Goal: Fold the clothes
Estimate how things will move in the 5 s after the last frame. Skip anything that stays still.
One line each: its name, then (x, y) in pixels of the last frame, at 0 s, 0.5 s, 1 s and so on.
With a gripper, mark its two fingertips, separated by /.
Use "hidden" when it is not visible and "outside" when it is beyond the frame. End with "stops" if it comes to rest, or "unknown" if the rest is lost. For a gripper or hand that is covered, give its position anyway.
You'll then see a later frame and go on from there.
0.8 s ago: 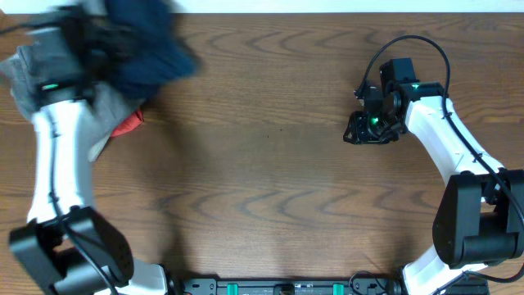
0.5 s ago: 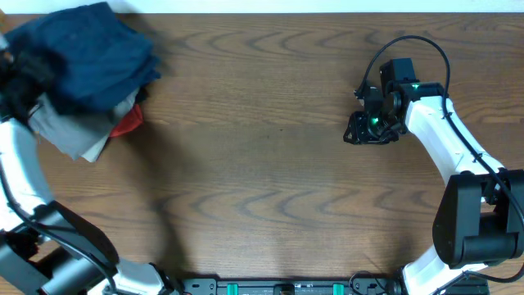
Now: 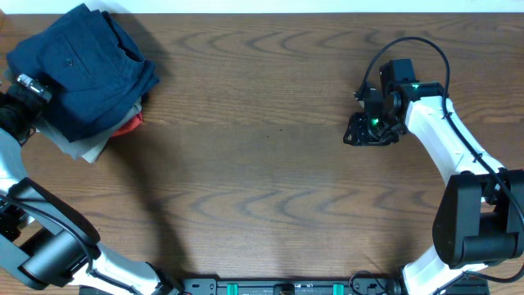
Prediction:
robot's left gripper: (28, 109)/(48, 80) outside/(25, 51) (160, 81)/(195, 73) (174, 142)/(213, 138) (165, 153)/(205, 151) (161, 165)/(202, 164) stops
robot's right gripper: (346, 140)/(359, 140) (335, 137)/(368, 137) (340, 115)/(373, 116) (365, 143)/(399, 150) (379, 153)/(419, 156) (389, 158)/(432, 161) (389, 158)/(432, 161) (385, 162)/(429, 161) (377, 166)/(422, 161) stops

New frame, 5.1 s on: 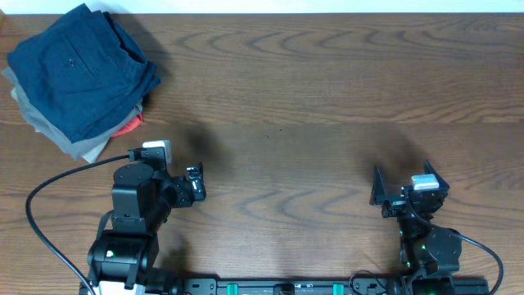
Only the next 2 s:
robot's left gripper: (161, 166)/(202, 164) (160, 169)/(201, 168) (150, 174)/(191, 172) (143, 165)/(187, 165) (143, 165)/(187, 165)

